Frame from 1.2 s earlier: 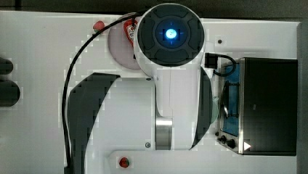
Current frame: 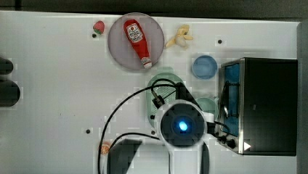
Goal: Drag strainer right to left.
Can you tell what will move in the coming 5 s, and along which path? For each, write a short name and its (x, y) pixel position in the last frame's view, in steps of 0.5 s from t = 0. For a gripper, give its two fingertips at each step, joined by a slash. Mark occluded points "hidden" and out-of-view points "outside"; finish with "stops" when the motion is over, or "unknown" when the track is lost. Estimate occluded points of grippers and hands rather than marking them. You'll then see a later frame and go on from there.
green oval strainer: (166, 101) (166, 101) (166, 101) (160, 101) (154, 102) (146, 101) (129, 99) (112, 98) (96, 94) (81, 96) (71, 98)
gripper: (177, 130)/(161, 107) (169, 123)/(162, 101) (165, 110)/(161, 89) (156, 124)/(154, 105) (145, 119)/(143, 100) (130, 117)/(129, 98) (112, 119)/(111, 100) (97, 115)/(97, 95) (78, 111)/(79, 91) (68, 114)/(67, 95) (60, 114)/(60, 95)

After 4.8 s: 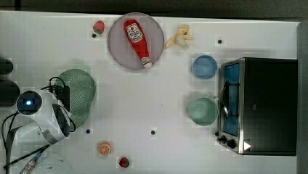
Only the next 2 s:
gripper: (60, 115)/(61, 96) (56, 114)/(56, 94) (68, 112)/(62, 92) (107, 89)/(93, 62) (222, 110)/(207, 78)

